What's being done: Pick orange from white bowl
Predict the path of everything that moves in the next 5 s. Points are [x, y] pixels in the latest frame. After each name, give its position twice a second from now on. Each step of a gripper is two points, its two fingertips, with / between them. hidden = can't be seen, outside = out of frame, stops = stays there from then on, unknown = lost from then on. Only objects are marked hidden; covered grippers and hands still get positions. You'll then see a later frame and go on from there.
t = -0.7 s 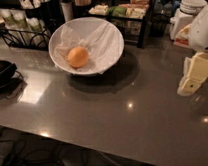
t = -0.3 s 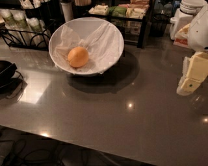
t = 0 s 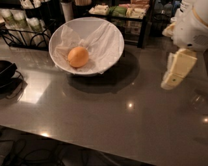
robot gripper: [165, 87]/[163, 33] [146, 76]/[144, 23] [132, 71]/[132, 19] [105, 59]/[110, 15] [96, 55]/[101, 14] [91, 55]/[97, 15] [76, 55]/[84, 19] [75, 58]/[83, 25] [78, 59]/[84, 31] [75, 60]/[78, 37] [73, 63]/[76, 40]

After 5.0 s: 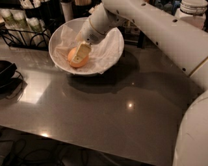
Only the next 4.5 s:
orange: [78, 57] [78, 57] [78, 57] [78, 57] [78, 57] [78, 57] [78, 57] [78, 58] [79, 57] [85, 54]
robot gripper: [73, 63]/[76, 40] [74, 64]/[76, 41] [74, 66]/[75, 43] [74, 66]/[75, 45] [75, 66]/[76, 46] [76, 69]/[76, 49] [76, 70]/[76, 50] [75, 69]/[77, 51] [77, 69]/[78, 50] [82, 65]/[83, 46]

